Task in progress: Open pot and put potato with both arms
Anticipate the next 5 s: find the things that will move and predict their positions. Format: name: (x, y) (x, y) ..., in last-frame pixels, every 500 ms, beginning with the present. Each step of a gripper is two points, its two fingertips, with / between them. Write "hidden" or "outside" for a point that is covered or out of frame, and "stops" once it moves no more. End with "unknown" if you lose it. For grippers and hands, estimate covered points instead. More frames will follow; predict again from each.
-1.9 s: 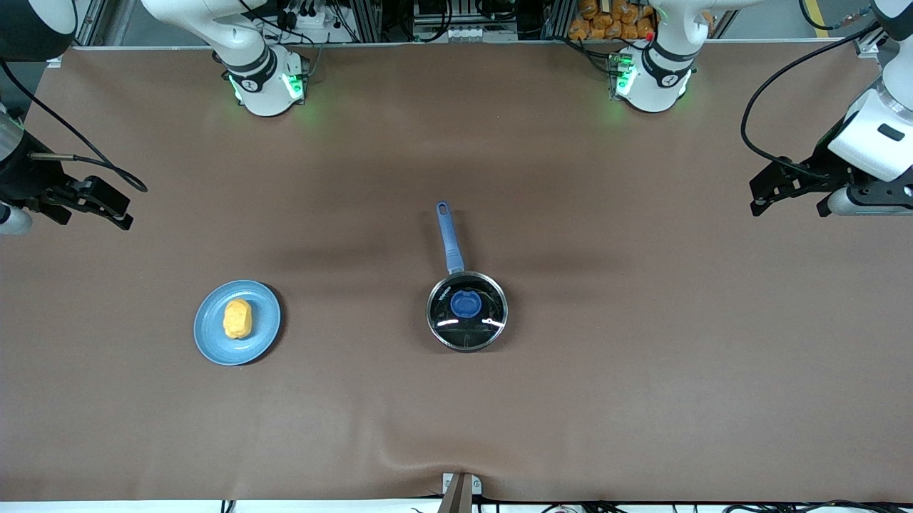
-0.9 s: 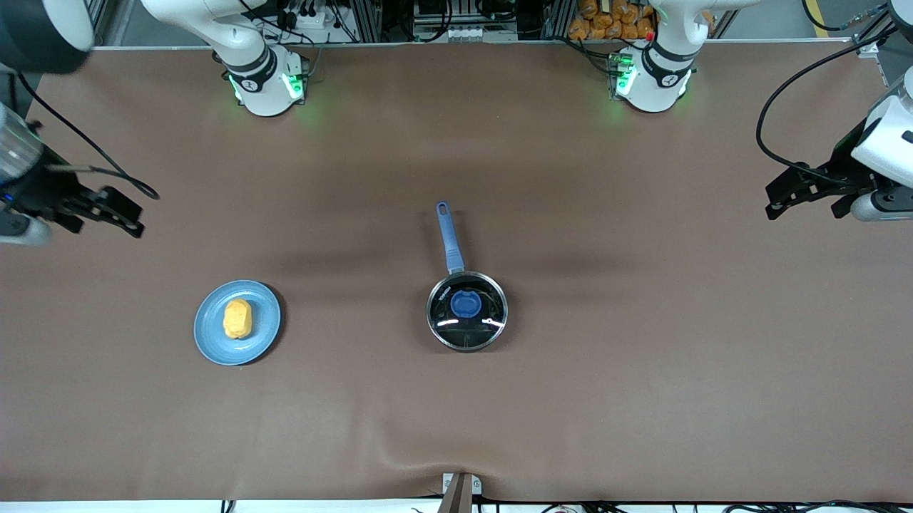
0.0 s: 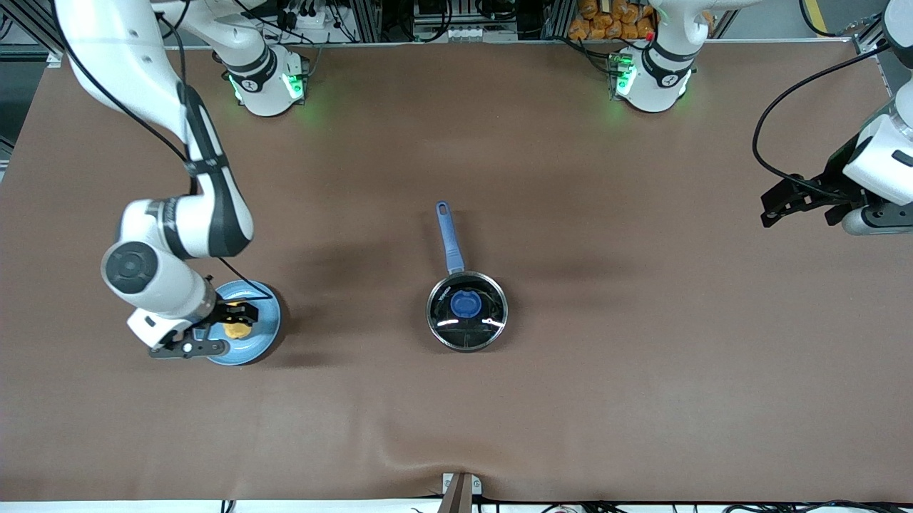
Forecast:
yellow potato: (238, 318) (238, 318) (234, 317) (234, 317) (238, 320) (258, 316) (300, 308) (334, 302) (350, 298) (365, 293) (404, 288)
glass lid with blue knob: (466, 311) (466, 311) (466, 311) (466, 311) (466, 311) (466, 311) (466, 311) (466, 310) (468, 309) (478, 308) (543, 304)
robot's left gripper: (766, 223)/(825, 221) (707, 225)/(763, 221) (589, 242)/(640, 235) (506, 271)/(552, 264) (469, 294)/(513, 285) (448, 303)/(490, 296) (448, 310)/(488, 304) (447, 314)/(486, 308) (451, 316)/(474, 311) (467, 315)/(486, 310) (537, 314)/(557, 308)
robot's right gripper: (204, 324)/(247, 322) (221, 327)/(261, 324) (207, 331)/(246, 327) (217, 332)/(239, 330) (225, 337)/(248, 334) (238, 331)/(262, 328) (290, 325)/(315, 324) (320, 319)/(346, 319) (332, 316)/(356, 316) (343, 312)/(368, 313) (389, 305)/(413, 305)

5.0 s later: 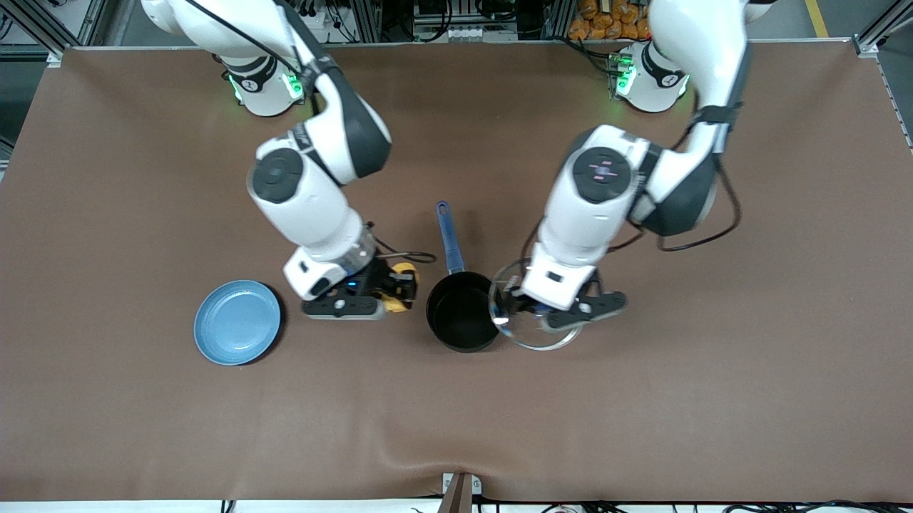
yellow potato: (399, 286) (446, 303) (456, 307) (466, 311) (470, 313) stops
glass lid with blue knob: (536, 305) (616, 295) (624, 307) (632, 318) (639, 324) stops
robot's left gripper: (529, 313)/(549, 308) (611, 304)/(631, 301) (646, 312)/(665, 310) (631, 329)/(648, 327) (632, 332)/(649, 331) (632, 332)/(659, 331) (631, 335)/(662, 334) (655, 324)/(701, 322) (693, 261)/(747, 258) (736, 221)/(797, 220) (754, 214)/(817, 213)
robot's right gripper: (383, 305)/(408, 305) (427, 333)/(451, 330) (449, 334)/(471, 329) (458, 327)/(479, 321) (460, 329)/(481, 323) (462, 329)/(482, 323) (460, 336)/(487, 328) (438, 324)/(474, 315) (320, 306)/(372, 307) (220, 291)/(273, 297) (150, 257)/(199, 264)

